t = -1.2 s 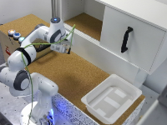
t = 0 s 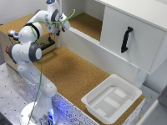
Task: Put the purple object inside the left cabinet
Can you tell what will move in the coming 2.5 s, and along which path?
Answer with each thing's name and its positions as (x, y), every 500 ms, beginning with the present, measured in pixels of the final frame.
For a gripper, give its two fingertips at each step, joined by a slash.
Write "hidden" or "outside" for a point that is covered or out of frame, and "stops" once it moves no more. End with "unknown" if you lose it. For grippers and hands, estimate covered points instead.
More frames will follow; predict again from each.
small purple object: (58, 32) (67, 30) (75, 27) (77, 27) (78, 26) (80, 26)
gripper: (65, 27)/(62, 26) (71, 25)/(68, 24) (77, 24)/(75, 23) (79, 24)/(77, 23) (81, 23)/(78, 22) (82, 23)/(76, 20)

